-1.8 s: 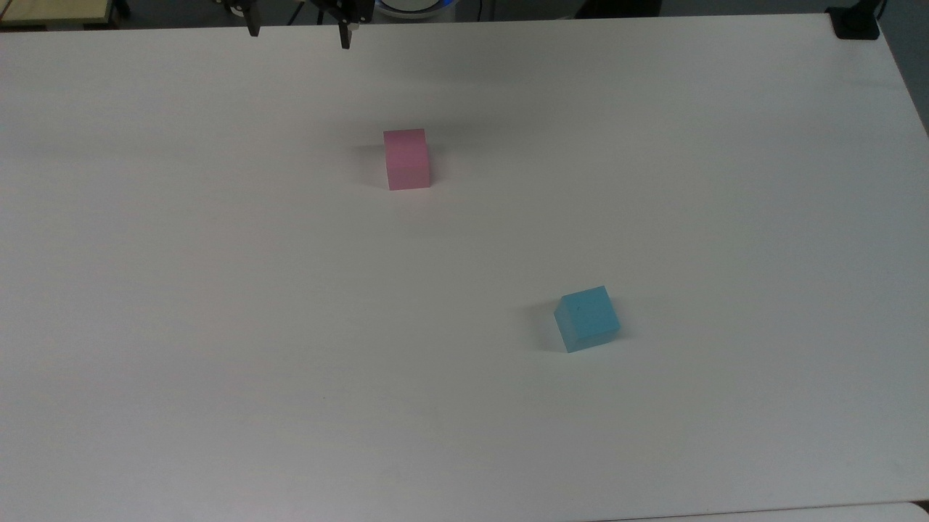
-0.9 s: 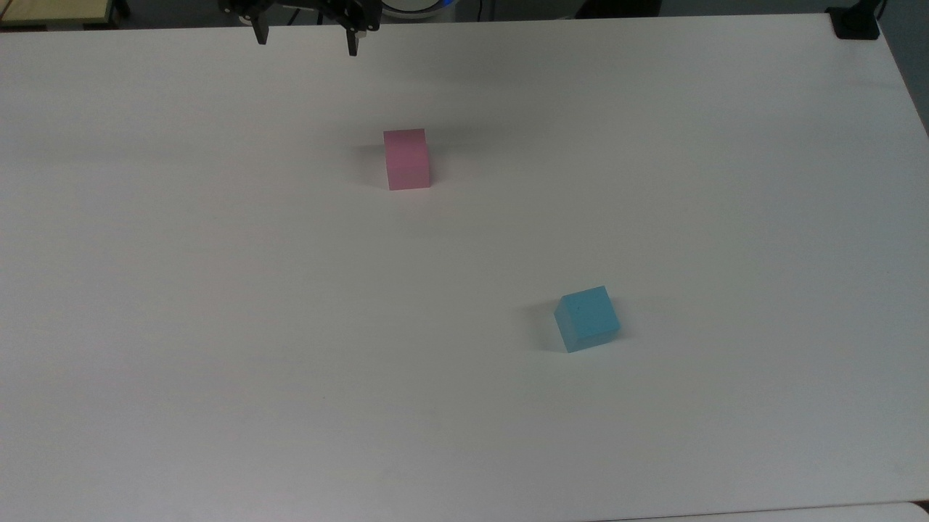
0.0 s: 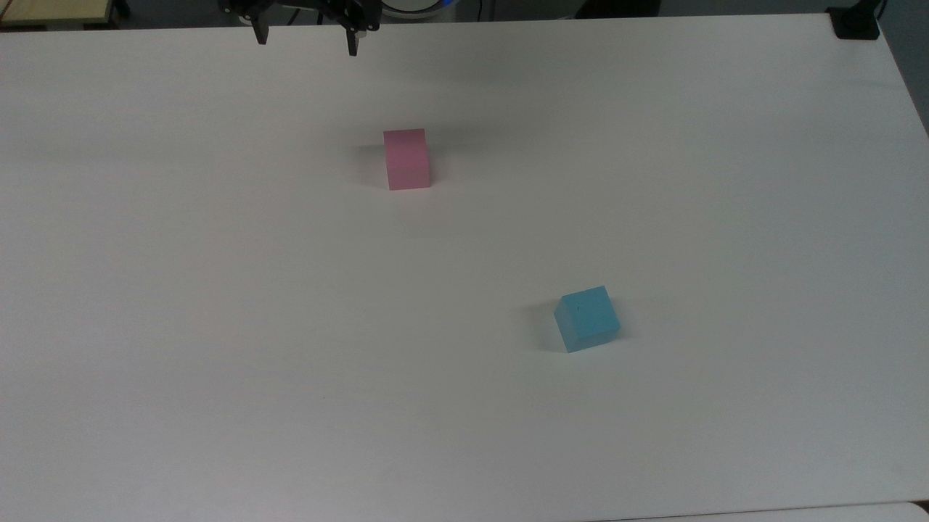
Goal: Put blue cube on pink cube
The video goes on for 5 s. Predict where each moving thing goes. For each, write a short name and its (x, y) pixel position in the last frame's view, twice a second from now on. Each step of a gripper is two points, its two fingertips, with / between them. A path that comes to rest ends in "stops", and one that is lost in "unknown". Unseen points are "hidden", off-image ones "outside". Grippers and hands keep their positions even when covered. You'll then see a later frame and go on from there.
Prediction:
gripper: (270, 37)/(351, 48) (270, 38)/(351, 49) (269, 38)/(351, 49) (268, 38)/(349, 49) (267, 38)/(349, 49) (269, 39)/(351, 51) (334, 118)/(414, 121) (458, 187)/(531, 178) (526, 249)/(593, 235) (534, 299)/(600, 289) (557, 306)/(621, 296)

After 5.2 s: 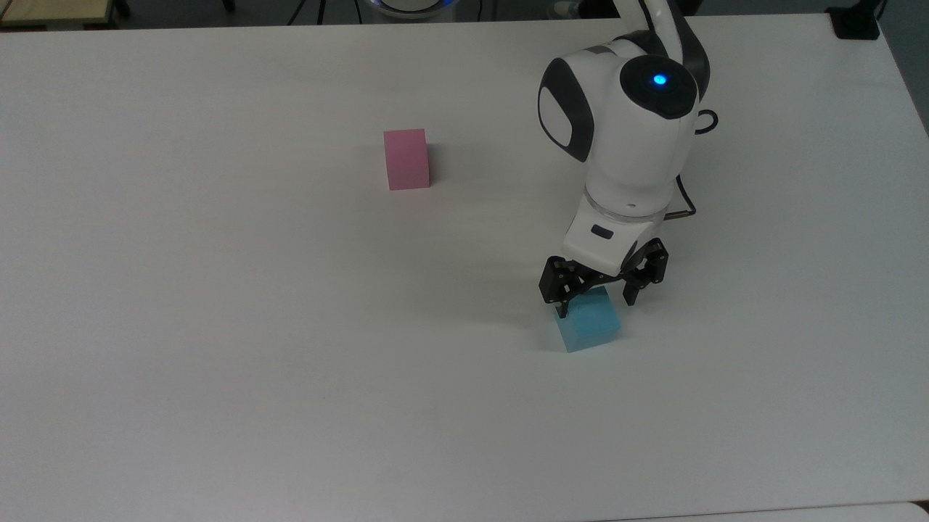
blue cube: (586, 319) (589, 320) (586, 323) (586, 323) (586, 323) (590, 323) (594, 323) (586, 309) (552, 261) (505, 164) (445, 93)
gripper: (563, 312)/(626, 301) (569, 322)/(615, 314) (564, 316)/(612, 309) (549, 305)/(616, 297) (548, 310)/(612, 303) (560, 313)/(620, 307) (567, 318)/(606, 314) (566, 303)/(611, 300) (525, 253)/(573, 253) (480, 154)/(526, 151) (418, 84)/(461, 79)

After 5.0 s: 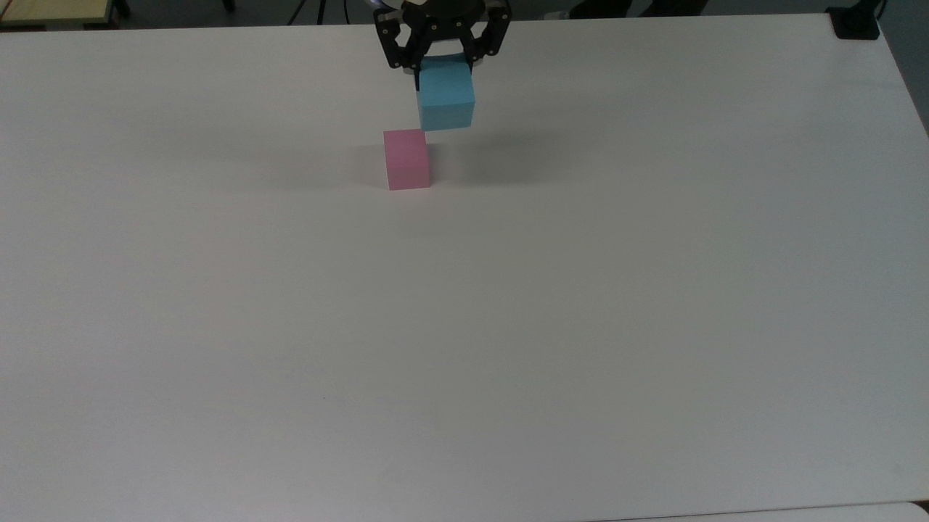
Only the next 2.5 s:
blue cube: (446, 93) (422, 100) (401, 113) (400, 130) stops
gripper: (420, 84)/(462, 79) (391, 97)/(430, 92) (376, 105)/(414, 101) (381, 123)/(418, 118) (382, 131)/(418, 126) (368, 128)/(430, 120)

